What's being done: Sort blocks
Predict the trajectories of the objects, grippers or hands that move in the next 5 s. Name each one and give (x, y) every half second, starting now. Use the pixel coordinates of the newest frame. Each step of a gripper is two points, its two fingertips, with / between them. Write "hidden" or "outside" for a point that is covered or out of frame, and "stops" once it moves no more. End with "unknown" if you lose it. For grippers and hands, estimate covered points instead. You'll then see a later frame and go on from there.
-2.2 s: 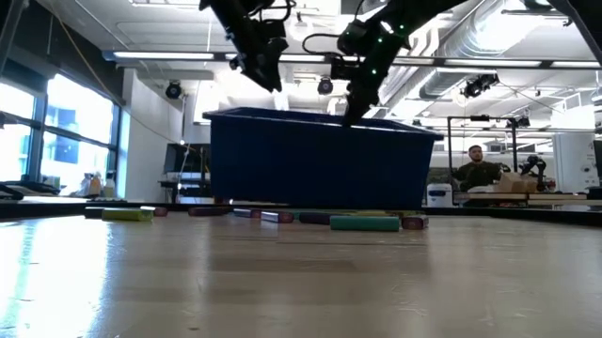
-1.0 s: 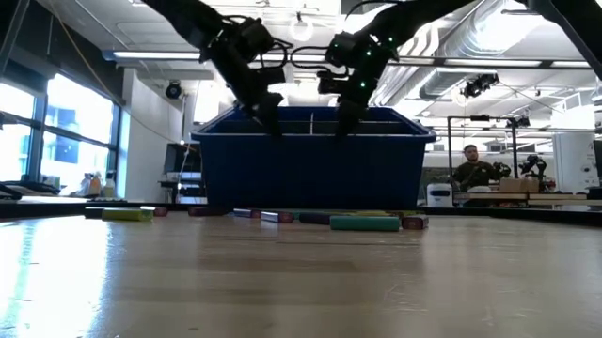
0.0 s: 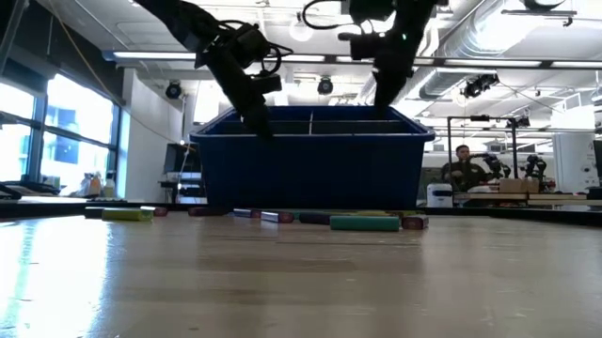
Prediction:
plain wooden block: (388, 213) (388, 213) (388, 213) (388, 213) (384, 213) (381, 213) (374, 180) (377, 106) (384, 75) (376, 76) (369, 96)
robot's left gripper: (268, 144)/(270, 148) (270, 143)/(272, 147) (272, 143)/(274, 147) (272, 142)/(275, 145) (273, 141)/(277, 144) (271, 140)/(276, 144) (271, 139)/(276, 143) stops
robot's right gripper: (371, 130)/(372, 129) (316, 192)/(326, 193) (317, 225)/(325, 227) (328, 212)/(330, 210) (345, 222)/(344, 222) (350, 245)/(350, 243) (354, 217)/(356, 217) (374, 109)/(380, 111) (382, 93)/(389, 96) (377, 89)/(383, 91) (353, 112)/(358, 113)

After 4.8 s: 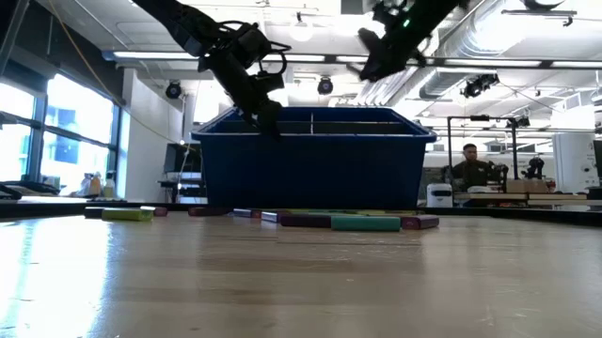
plain wooden block: (362, 74) (379, 129) hidden hidden hidden hidden hidden hidden hidden hidden hidden
plain wooden block: (395, 213) (395, 213) (395, 213) (395, 213) (395, 213) (395, 213) (395, 213) (381, 186) (356, 130) (373, 125) hidden
robot's right gripper: (359, 92)/(364, 93) (362, 136)/(373, 139) (355, 113)/(372, 120) (365, 157)/(392, 164) (353, 175)/(379, 193) (348, 189)/(358, 193) (387, 235)/(377, 234) (385, 240)/(380, 239) (352, 128)/(351, 125) (367, 142)/(375, 139) (368, 126)/(377, 124)

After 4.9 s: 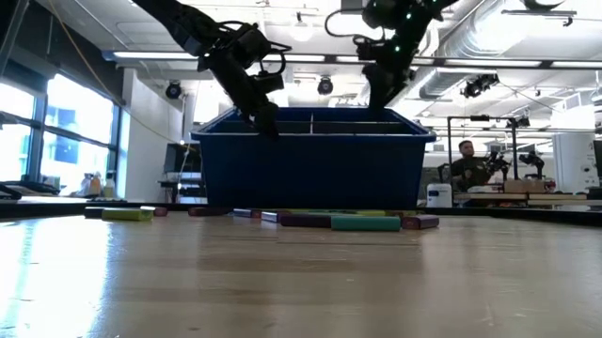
plain wooden block: (399, 213) (399, 213) (399, 213) (400, 212) (402, 212) (403, 214) (403, 214) (404, 213) (391, 187) (357, 123) hidden
plain wooden block: hidden hidden hidden (423, 214) (440, 214) stops
yellow block: (384, 214) (384, 214) (384, 214) (384, 214) (384, 214) (387, 214) (393, 214) (400, 214) (407, 214) (412, 215) (413, 215)
robot's right gripper: (367, 122)/(376, 120) (382, 203)/(400, 204) (387, 222)/(408, 225) (425, 233)/(448, 228) (390, 217)/(411, 217) (393, 230)/(406, 227) (395, 244)/(409, 241) (398, 245)/(406, 243) (378, 189)/(383, 190) (335, 123)/(340, 123) (353, 129)/(372, 130)

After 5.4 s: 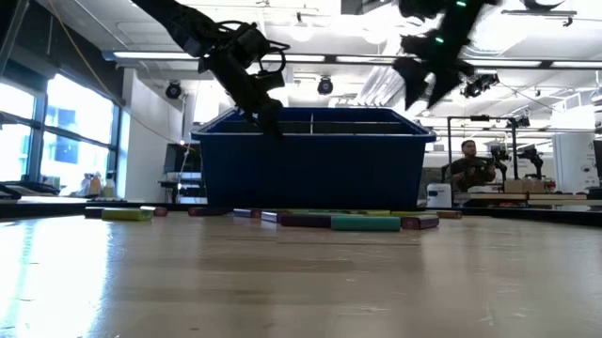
plain wooden block: (444, 214) (444, 214) (444, 214) (436, 214) (420, 213) hidden hidden hidden (500, 218) (500, 218) (496, 216)
robot's right gripper: (402, 123)/(422, 121) (438, 205)/(468, 209) (446, 210)/(475, 211) (446, 222)/(476, 222) (422, 216)/(450, 218) (407, 199)/(430, 205) (396, 211)/(412, 212) (408, 226)/(409, 227) (430, 208)/(434, 208) (469, 206)/(492, 204) (480, 229)/(506, 232)

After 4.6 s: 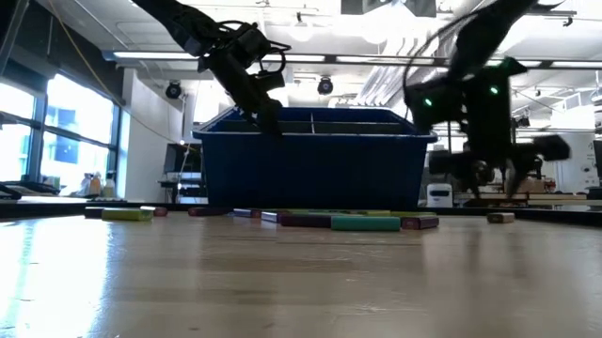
plain wooden block: (500, 218) (495, 215) (482, 217) (478, 216) (475, 216) (414, 142) (379, 115) hidden hidden hidden hidden
robot's right gripper: (479, 213)/(504, 211) (476, 227)/(502, 230) (456, 213)/(480, 217) (465, 225)/(489, 228) (469, 239)/(486, 239) (402, 166)/(411, 167) (360, 113)/(366, 115) (364, 147)/(379, 150) (389, 144)/(408, 143) (374, 178)/(395, 186) (335, 211)/(354, 218)

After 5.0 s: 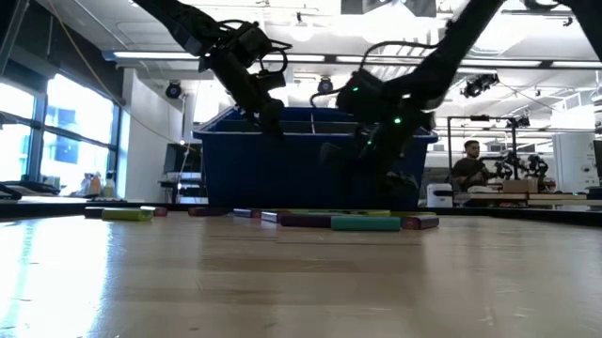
plain wooden block: hidden hidden hidden (373, 213) (375, 213) (377, 213) (384, 213) (382, 193) (365, 136) hidden hidden
yellow block: (413, 215) (413, 215) (442, 217) (459, 218) (459, 218) (459, 218) (472, 219) (482, 220) stops
yellow block: (370, 214) (370, 214) (384, 215) (395, 215) (398, 215) (402, 215) (419, 216) (431, 217) stops
robot's right gripper: (335, 211)/(354, 218) (344, 216)/(345, 216) (372, 221)/(372, 221) (362, 220)/(376, 222) (372, 224)/(399, 226) (378, 219)/(406, 219) (371, 234)/(398, 234) (378, 236)/(388, 236) (339, 132)/(347, 133) (356, 120)/(364, 119) (346, 78)/(361, 79)

